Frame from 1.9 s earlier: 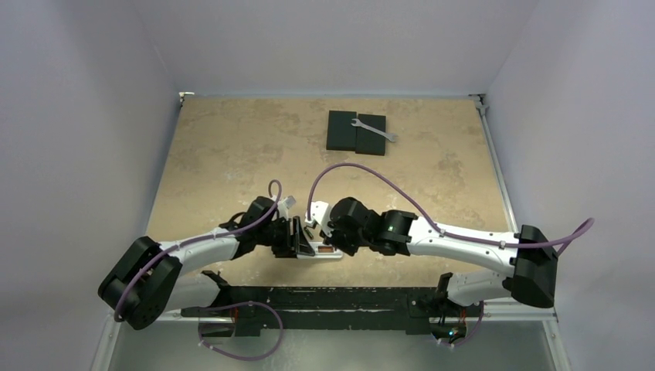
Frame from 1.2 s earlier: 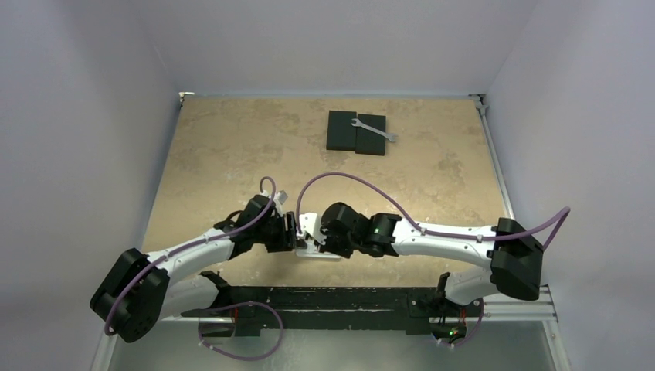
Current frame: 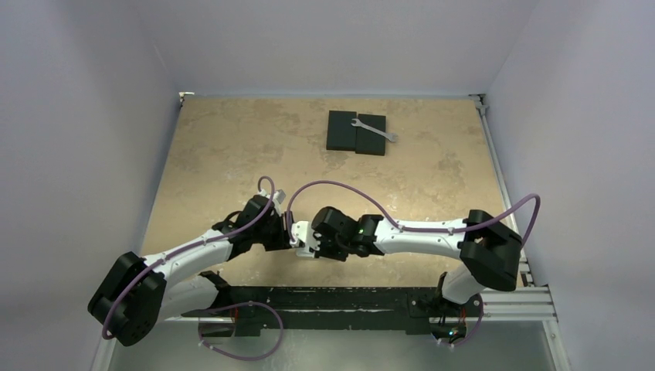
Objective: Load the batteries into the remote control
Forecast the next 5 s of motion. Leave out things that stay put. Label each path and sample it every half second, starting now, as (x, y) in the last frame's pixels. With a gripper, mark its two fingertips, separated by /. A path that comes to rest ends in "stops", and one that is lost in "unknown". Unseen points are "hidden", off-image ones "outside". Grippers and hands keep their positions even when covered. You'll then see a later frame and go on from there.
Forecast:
robot's right gripper: (328, 253)/(328, 252) (325, 253)/(325, 252) (325, 253)/(325, 251) (325, 252)/(326, 249) (326, 252)/(326, 247) (326, 252)/(326, 246) (326, 246)/(327, 240) (328, 234)/(331, 228) (325, 233)/(327, 231) (326, 237)/(326, 236) (325, 242)/(325, 242)

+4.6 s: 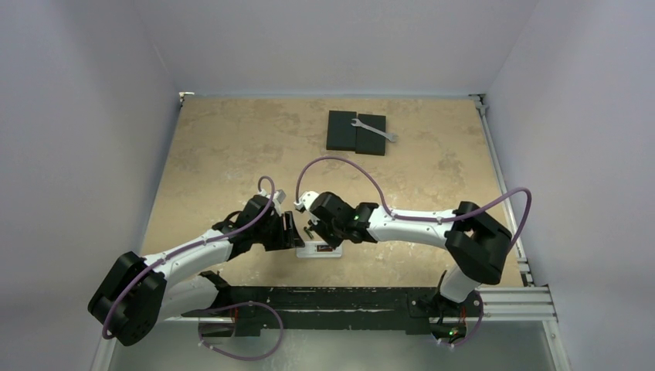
robot's right gripper: (325, 239)/(326, 238) (324, 243)/(325, 243) (322, 247)/(323, 246) (322, 244)/(325, 241) (323, 243)/(332, 234) (326, 243)/(336, 237) (326, 246)/(334, 241) (326, 248)/(333, 244) (326, 249)/(332, 246) stops

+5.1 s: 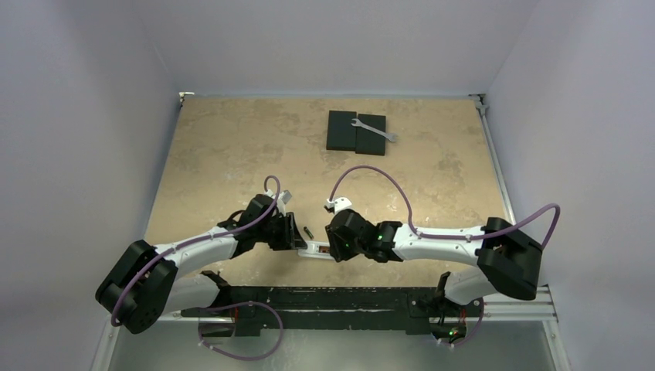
robot's right gripper: (330, 253)/(337, 250) (331, 252)/(336, 250) (331, 252)/(333, 251) (330, 252)/(332, 251) (330, 250)/(331, 249) (330, 253)/(330, 252) (326, 256)/(327, 255) stops

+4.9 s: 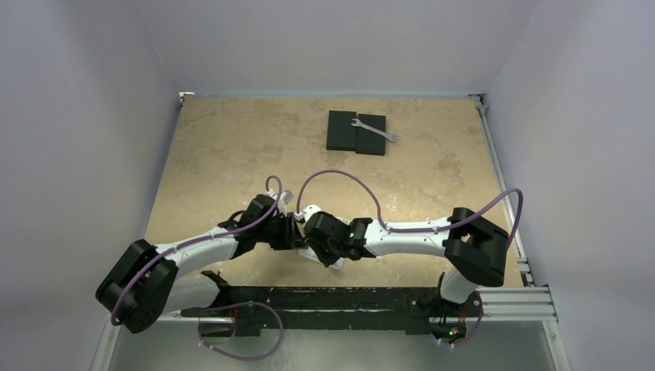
robot's left gripper: (302, 246)/(307, 246) (302, 246)/(307, 246) (301, 247)/(307, 246) (298, 248)/(307, 247) (303, 257)/(313, 256) (305, 256)/(315, 255) (312, 250)/(322, 249) (321, 241)/(330, 241) (333, 240)/(342, 242) (339, 245)/(348, 247) (325, 227)/(336, 229)
robot's right gripper: (320, 259)/(324, 255) (320, 258)/(321, 257) (317, 258)/(324, 252) (321, 245)/(331, 238) (341, 242)/(342, 242) (339, 246)/(339, 246) (337, 251)/(337, 251) (336, 253)/(337, 253) (338, 247)/(341, 245) (344, 241)/(349, 238) (346, 242)/(353, 238)

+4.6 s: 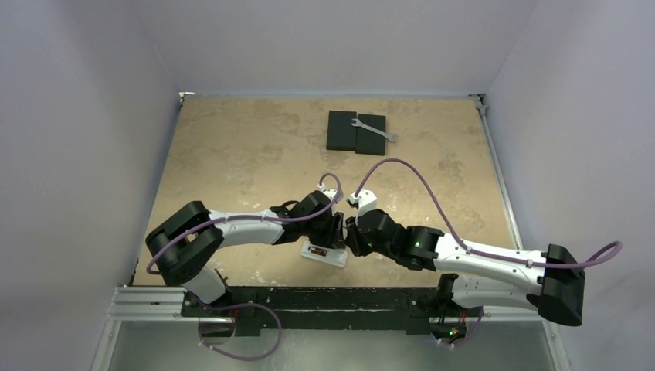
robot's left gripper: (335, 244)/(344, 246) (322, 222)/(332, 225) (306, 220)/(318, 222) (293, 220)/(306, 223) (291, 222)/(304, 225) (290, 223)/(303, 226) (290, 223)/(303, 226) (293, 224)/(306, 227) (293, 224)/(306, 227) (294, 228)/(307, 230) (303, 232)/(315, 235)
robot's right gripper: (345, 241)/(351, 238) (345, 241)/(354, 236) (337, 239)/(352, 231) (326, 239)/(342, 233) (314, 228)/(330, 222) (309, 226)/(322, 220) (310, 225)/(322, 219) (313, 221)/(321, 217) (317, 218)/(317, 218) stops

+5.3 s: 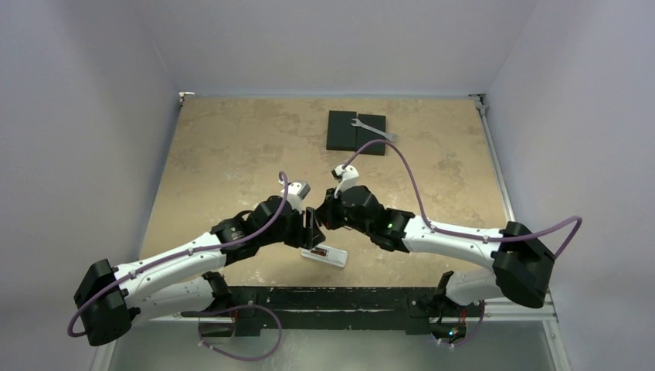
robot's left gripper: (312, 234)/(324, 237) (317, 231)/(328, 234) (319, 227)/(328, 229) (317, 225)/(329, 228) (313, 222)/(326, 225) (315, 221)/(326, 224) (322, 222)/(326, 223) (323, 222)/(323, 222) (323, 225)/(324, 225) (324, 228)/(324, 228) (327, 239)/(328, 239)
robot's right gripper: (315, 212)/(315, 212) (315, 212)/(315, 212) (314, 211)/(314, 211) (314, 210)/(314, 210) (315, 212)/(315, 212) (315, 211)/(315, 211) (316, 212)/(316, 212) (316, 211)/(317, 211) (315, 214)/(323, 211) (322, 221)/(330, 213) (323, 244)/(328, 228)

